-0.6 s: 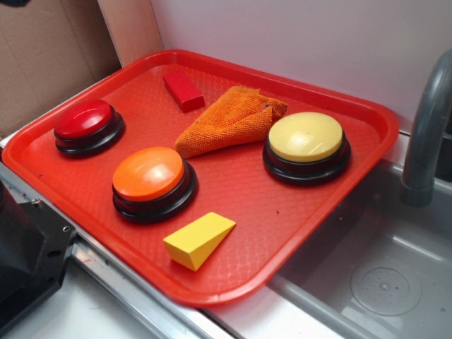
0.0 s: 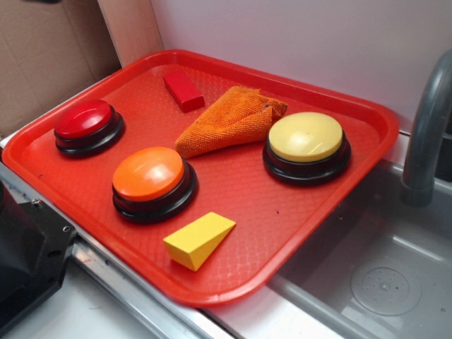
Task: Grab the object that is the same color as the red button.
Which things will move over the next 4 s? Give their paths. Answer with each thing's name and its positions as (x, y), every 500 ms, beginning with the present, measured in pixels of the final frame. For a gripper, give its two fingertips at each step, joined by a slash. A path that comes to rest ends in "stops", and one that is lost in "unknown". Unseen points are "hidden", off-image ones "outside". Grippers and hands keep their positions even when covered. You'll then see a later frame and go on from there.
red rectangular block: (184, 91) (184, 91) (184, 91) (184, 91) (184, 91) (184, 91) (177, 95) (161, 105) (156, 56)
robot's right gripper: outside/(51, 4) (89, 8)/outside (113, 45)/(168, 33) (128, 85)/(177, 72) (149, 88)/(194, 72) (163, 96)/(207, 82) (168, 107)/(205, 96) (154, 116)/(187, 110) (153, 68)/(187, 75)

